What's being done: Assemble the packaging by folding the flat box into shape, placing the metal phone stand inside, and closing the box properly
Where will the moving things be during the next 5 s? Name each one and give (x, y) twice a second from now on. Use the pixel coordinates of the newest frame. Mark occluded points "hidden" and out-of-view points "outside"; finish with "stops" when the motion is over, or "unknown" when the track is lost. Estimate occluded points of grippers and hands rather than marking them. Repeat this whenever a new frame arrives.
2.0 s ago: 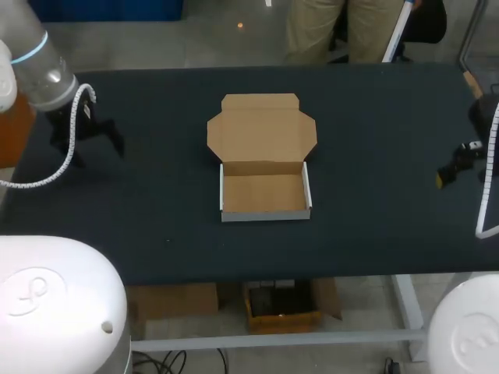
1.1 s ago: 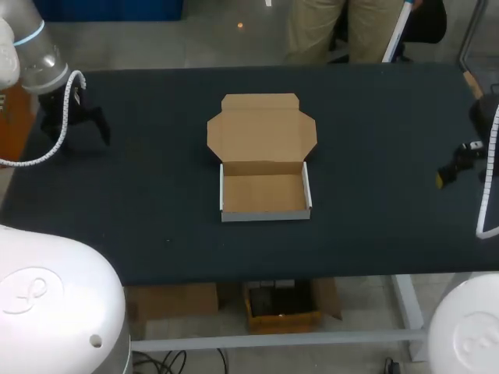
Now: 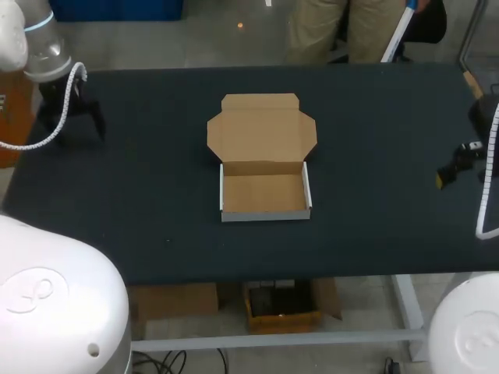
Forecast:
robot's left gripper: (80, 136) (76, 128) (70, 121) (69, 118) (69, 114) (69, 113) (71, 113) (69, 111) (69, 108) (66, 107) (66, 105)

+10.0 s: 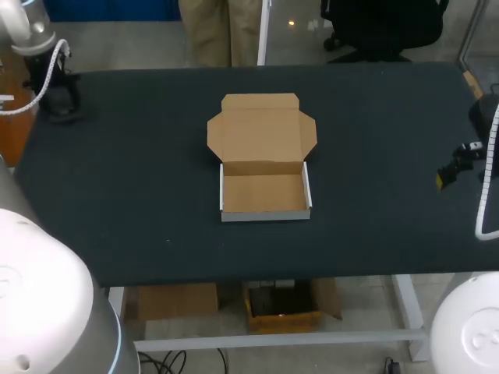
dark metal phone stand: (64, 109) (64, 114) (73, 120) (84, 126) (94, 131) (102, 134) (117, 135) (137, 137) (155, 141) (166, 146) (185, 150)
robot's left gripper: (62, 105) (61, 111) (68, 120) (79, 127) (96, 132) (95, 132) (107, 134) (128, 139) (147, 141) (158, 143) (178, 148)
robot's right gripper: (466, 178) (466, 178) (461, 170) (457, 176) (452, 184) (454, 183) (434, 182) (417, 186) (398, 188) (394, 192) (394, 192)

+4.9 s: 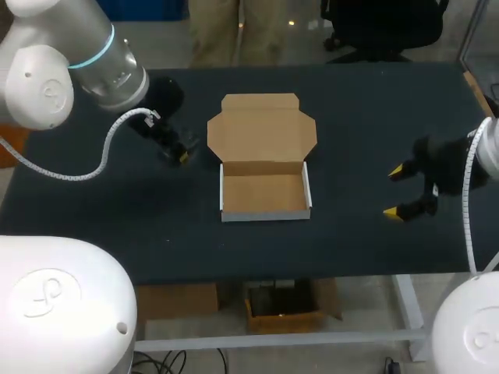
dark metal phone stand: (179, 149) (208, 155) (238, 168) (255, 179) (262, 185) (266, 187) stops
robot's left gripper: (173, 146) (202, 156) (229, 167) (248, 178) (258, 184) (261, 183) (263, 181) (265, 182) (268, 177) (268, 177) (265, 183)

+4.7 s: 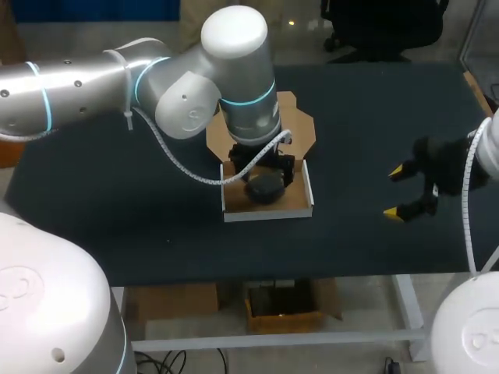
cardboard box: (262, 157) (263, 157) (264, 157) (263, 164) (260, 173) (259, 178) stops
dark metal phone stand: (266, 186) (266, 187) (267, 187) (265, 194) (263, 205) (263, 209) stops
robot's left gripper: (265, 177) (268, 190) (276, 204) (272, 215) (267, 232) (271, 224) (248, 190) (202, 162) (175, 156) (171, 154) (182, 151)

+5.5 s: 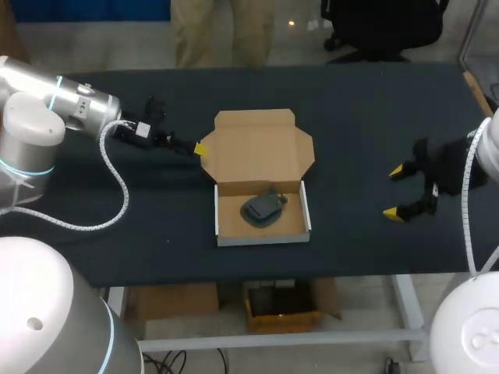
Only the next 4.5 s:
robot's left gripper: (196, 150) (209, 151) (219, 152) (220, 152) (220, 151) (221, 152) stops
robot's right gripper: (394, 192) (394, 192) (394, 192) (394, 192) (394, 192) (394, 192) (394, 192) (385, 171) (378, 150) (371, 138)

